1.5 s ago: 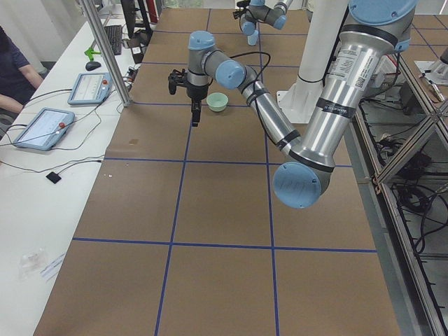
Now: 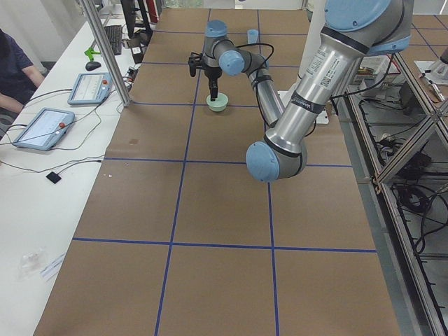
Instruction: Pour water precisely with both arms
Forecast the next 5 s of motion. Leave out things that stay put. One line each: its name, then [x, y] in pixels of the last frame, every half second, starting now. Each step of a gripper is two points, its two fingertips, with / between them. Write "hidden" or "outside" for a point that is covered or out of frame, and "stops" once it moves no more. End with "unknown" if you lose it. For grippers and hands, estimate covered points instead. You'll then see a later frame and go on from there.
pale green bowl: [217, 102] [217, 102] [217, 102] [217, 102] [217, 100] [216, 98] [216, 95] [209, 108] [201, 123] [209, 149] [219, 174]
robot's left gripper: [213, 100]/[211, 86] [214, 103]/[211, 89] [214, 107]/[212, 93] [216, 112]/[213, 100] [218, 113]/[215, 103] [219, 110]/[218, 106] [219, 103]/[219, 103] [209, 99]/[209, 99] [203, 129]/[203, 129] [208, 169]/[208, 169] [223, 198]/[223, 198]

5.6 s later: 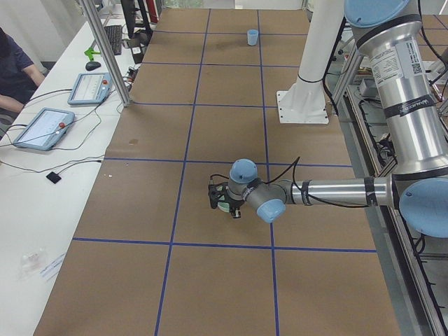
robot's left gripper: [231, 210]/[231, 210] [234, 216]/[234, 216] [236, 220]/[235, 219] [234, 224]/[232, 207] [216, 217]/[217, 197] [193, 212]/[198, 193] [189, 229]/[196, 207] [190, 231]/[197, 208] [192, 232]/[199, 210] [197, 237]/[203, 214] [208, 243]/[212, 218]
robot's right gripper: outside outside outside outside outside outside [225, 3]/outside stops

